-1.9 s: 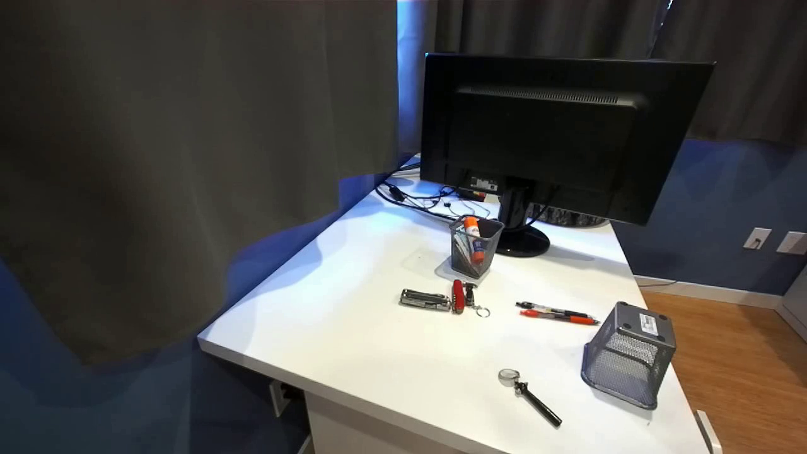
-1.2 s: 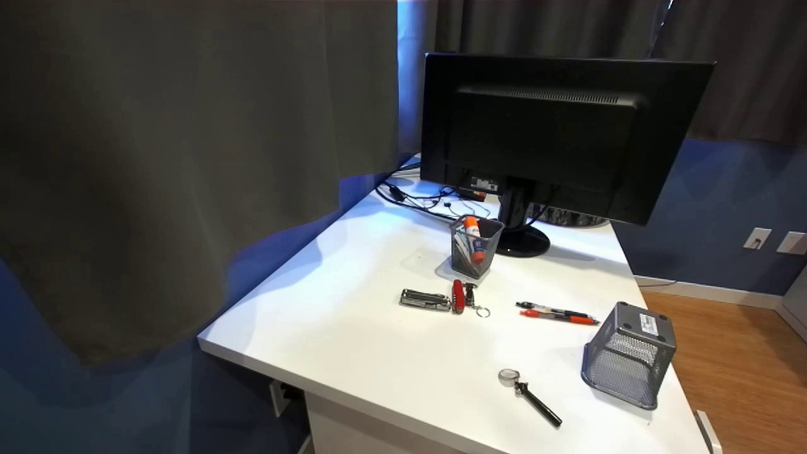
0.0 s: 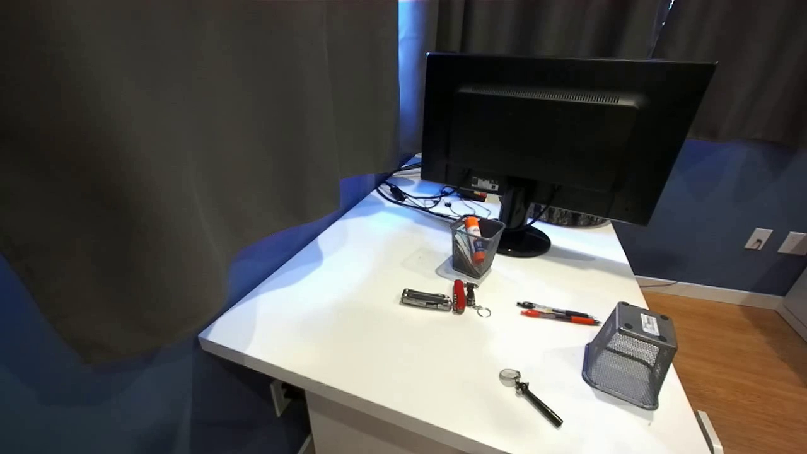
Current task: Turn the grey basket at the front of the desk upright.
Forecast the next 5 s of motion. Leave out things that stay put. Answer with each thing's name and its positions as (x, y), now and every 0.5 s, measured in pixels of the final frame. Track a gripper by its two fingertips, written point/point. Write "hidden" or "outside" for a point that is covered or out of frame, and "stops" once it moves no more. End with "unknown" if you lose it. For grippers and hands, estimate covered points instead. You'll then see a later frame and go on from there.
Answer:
grey mesh basket: (629, 354) (629, 354) (629, 354) (629, 354) (629, 354) (629, 354) (629, 354) (629, 354) (629, 354) (627, 352) (622, 335)
gripper: outside outside/(782, 244) (746, 291)/(681, 274) (711, 303)/(647, 282) (708, 309)/(645, 288) (688, 317)/(626, 296) (679, 325)/(617, 305) (680, 330)/(617, 310) (672, 339)/(610, 318) (663, 340)/(611, 322) (657, 325)/(604, 307)

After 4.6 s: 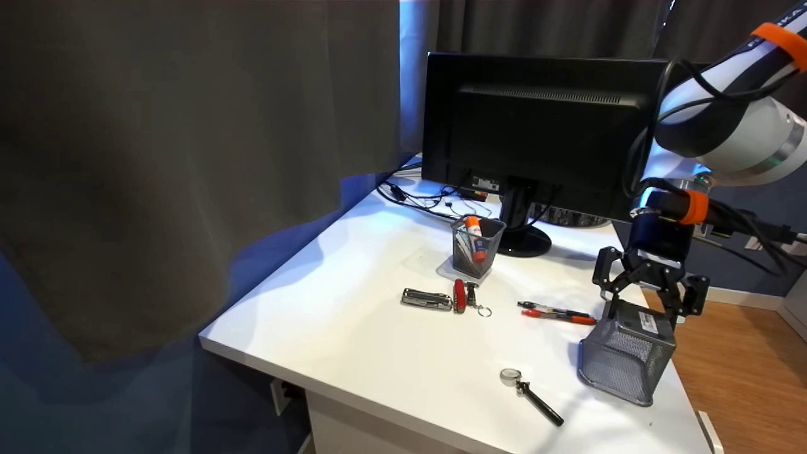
grey mesh basket: (627, 352) (621, 331) (624, 314) (626, 304) (628, 298) (631, 306) (631, 313) (630, 315) (625, 342) stops
gripper: (662, 339)/(611, 321) (657, 318)/(602, 301) (661, 295)/(602, 285) (653, 293)/(597, 282) (652, 287)/(598, 276) (653, 302)/(598, 289) (654, 311)/(599, 298) (655, 313)/(598, 299) (661, 314)/(595, 298) (639, 298)/(578, 279) (660, 293)/(597, 274)

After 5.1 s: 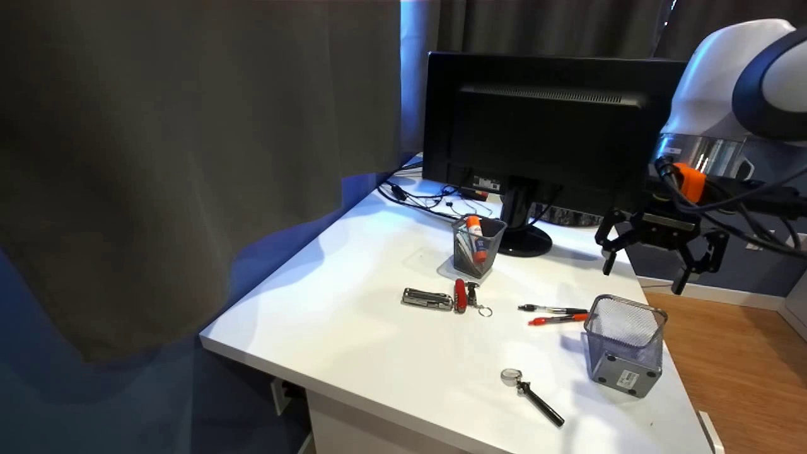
grey mesh basket: (624, 346) (624, 346) (624, 346) (627, 346) (626, 347) (625, 348) (626, 348) (630, 349) (623, 342) (623, 328) (632, 327)
gripper: (670, 292)/(607, 274) (706, 301)/(638, 284) (713, 317)/(644, 294) (711, 336)/(642, 309) (706, 331)/(639, 302) (706, 342)/(639, 312) (698, 352)/(636, 323) (677, 354)/(648, 340) (661, 339)/(655, 336) (656, 318)/(651, 315) (665, 310)/(660, 308)

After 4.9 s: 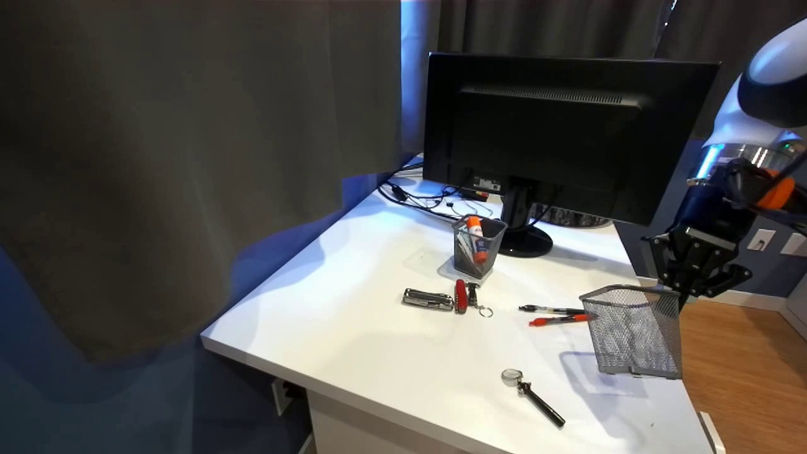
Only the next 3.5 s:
gripper: (666, 316)/(660, 314) (658, 300)/(654, 298) (663, 303)/(658, 302) (667, 306)/(656, 303) (686, 304)/(643, 289) (700, 272)/(640, 250) (749, 240)/(677, 224) (791, 193)/(709, 182)

